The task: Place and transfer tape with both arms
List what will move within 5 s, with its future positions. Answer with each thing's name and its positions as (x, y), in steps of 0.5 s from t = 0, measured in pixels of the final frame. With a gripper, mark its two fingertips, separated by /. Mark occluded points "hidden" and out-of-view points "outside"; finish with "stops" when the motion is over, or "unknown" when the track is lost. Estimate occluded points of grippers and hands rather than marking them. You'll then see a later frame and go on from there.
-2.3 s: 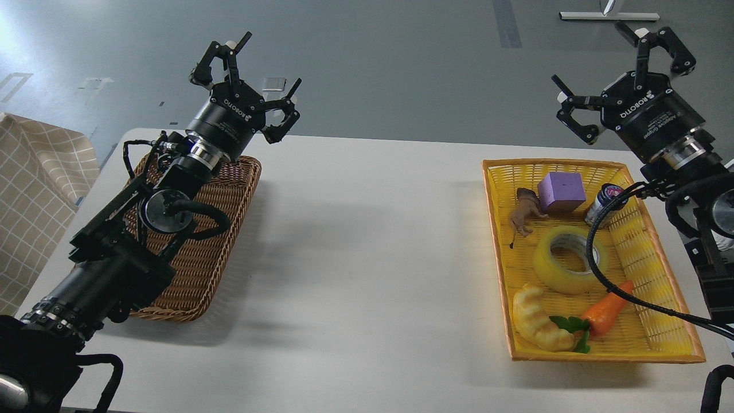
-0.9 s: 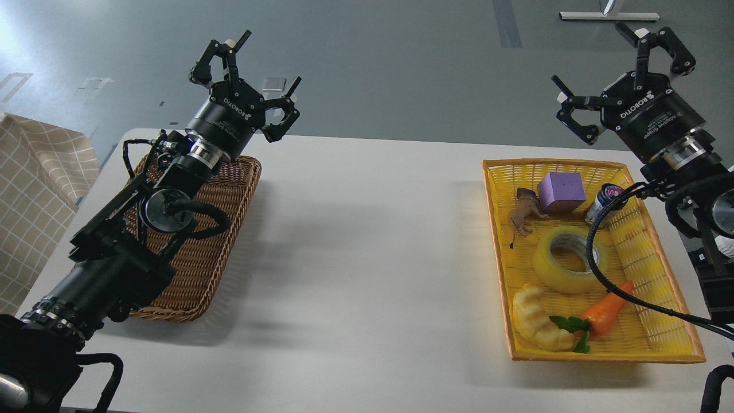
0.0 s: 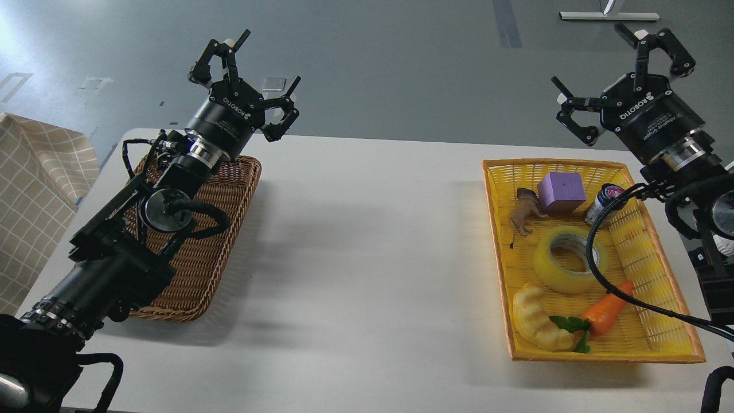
robot's right gripper: (618, 24)/(559, 74) (618, 25)/(558, 74) (617, 26)/(558, 76) (617, 27)/(558, 76) (617, 27)/(558, 76) (594, 39)/(543, 93) (572, 52)/(536, 109) (551, 92)/(556, 140) (597, 155)/(633, 181) (608, 191)/(658, 197) (599, 214)/(648, 214)

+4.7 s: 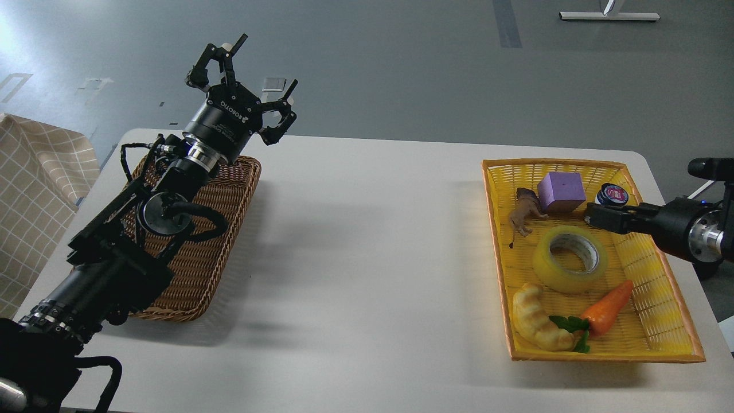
yellow tape roll: (570, 259) (570, 259) (570, 259) (570, 259) (570, 259) (570, 259) (570, 259) (554, 215) (528, 140) (474, 133) (429, 177)
robot's left gripper: (243, 39)/(290, 79) (242, 38)/(289, 79) (234, 32)/(282, 73) (226, 34)/(274, 74) (227, 36)/(275, 77) (227, 37)/(275, 77) (229, 38)/(277, 78) (229, 38)/(277, 78) (227, 37)/(276, 77) (223, 32)/(272, 72) (219, 30)/(269, 69)
robot's right gripper: (587, 208)/(635, 209) (611, 216)/(659, 217) (610, 218)/(658, 219) (604, 237)/(650, 237) (585, 244)/(622, 244) (575, 253)/(604, 253) (584, 257)/(594, 257) (591, 225)/(591, 225) (578, 124)/(578, 124) (468, 122)/(468, 122) (404, 176)/(404, 176)

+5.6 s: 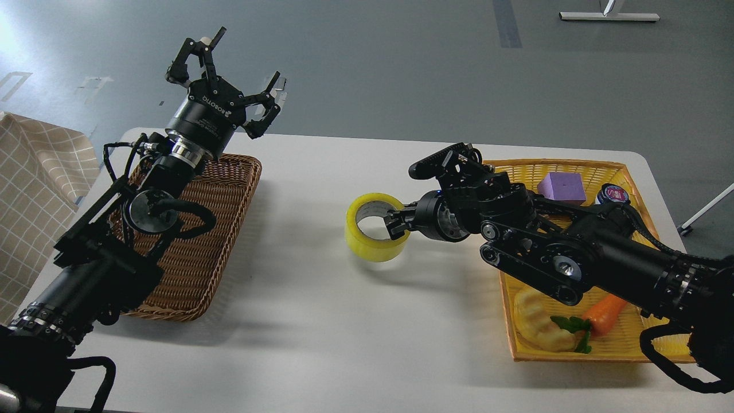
yellow tape roll: (377, 227) (373, 239) (377, 239) stops
robot's left gripper: (222, 32)/(271, 71) (226, 33)/(275, 72) (226, 33)/(275, 72) (225, 32)/(275, 72) (224, 33)/(273, 73) (223, 32)/(272, 72) (221, 29)/(271, 69) (223, 32)/(272, 72) (223, 33)/(272, 72) outside/(289, 46) (366, 67)/(351, 89)
robot's right gripper: (393, 216)/(393, 216) (387, 230)/(390, 229) (378, 233)/(409, 220) (370, 193)/(411, 181) (450, 73)/(483, 96) outside/(591, 16) outside/(615, 2) outside/(616, 17) outside/(603, 34) (678, 4)/(598, 50) (675, 14)/(597, 59)

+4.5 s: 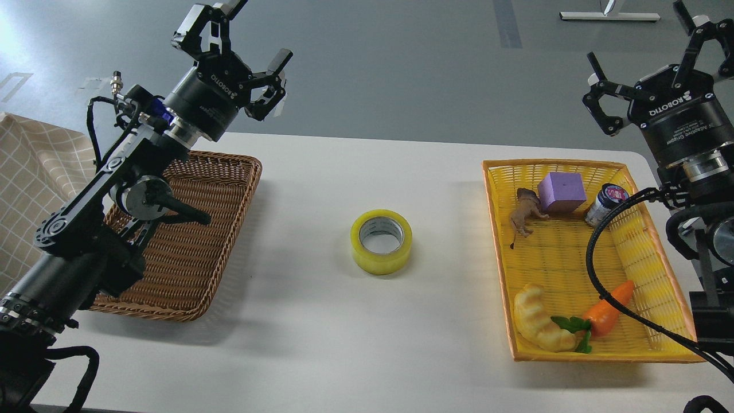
robot's left gripper: outside/(292, 46) (367, 70)/(351, 92) (377, 164)/(344, 149) (363, 203)/(328, 181) (384, 216)/(349, 192) (378, 229)/(350, 209) (381, 231)/(361, 217) (376, 232)/(359, 220) (378, 230)/(361, 218) (383, 232)/(356, 213) (379, 235)/(354, 219)
robot's right gripper: (678, 5)/(598, 51) (675, 15)/(597, 59) (672, 42)/(598, 83) (675, 65)/(602, 102) (675, 69)/(602, 105) (675, 70)/(603, 106) (674, 70)/(602, 106) stops

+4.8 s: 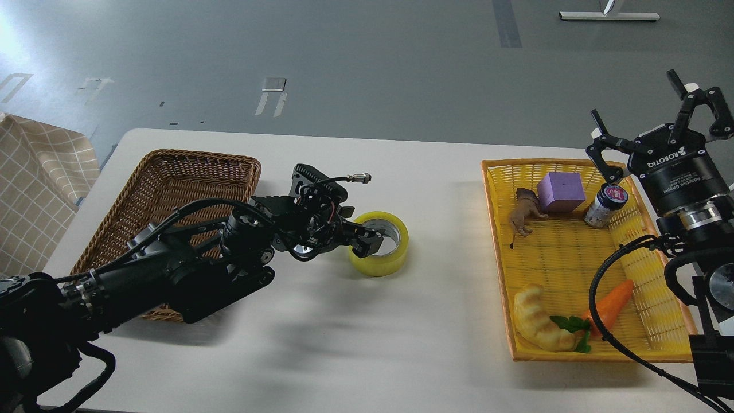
yellow tape roll: (378, 243) (378, 236) (359, 195) (266, 149) (207, 172) (178, 214) (172, 228) stops
robot's left gripper: (382, 233)/(354, 214) (363, 234)/(363, 234) (358, 172)/(358, 172) (246, 127)/(246, 127) (181, 163)/(181, 163) (156, 203)/(156, 203) (151, 214)/(151, 214) (163, 214)/(131, 207) (164, 137)/(124, 144) outside outside
robot's right gripper: (671, 72)/(600, 108) (669, 73)/(598, 108) (668, 74)/(597, 108) (666, 76)/(595, 110) (666, 78)/(596, 112) (662, 82)/(591, 115) (662, 82)/(592, 115) (662, 82)/(591, 115) (661, 82)/(591, 115) (669, 70)/(596, 105) (665, 37)/(592, 75)

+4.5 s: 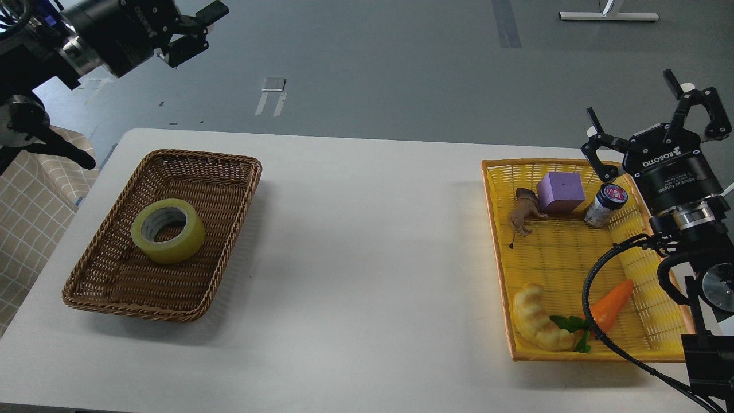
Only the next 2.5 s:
robot's left gripper: outside outside outside/(296, 44) stops
robot's right gripper: (669, 70)/(596, 104) (665, 36)/(592, 75) (653, 33)/(584, 74) (629, 33)/(565, 77) stops

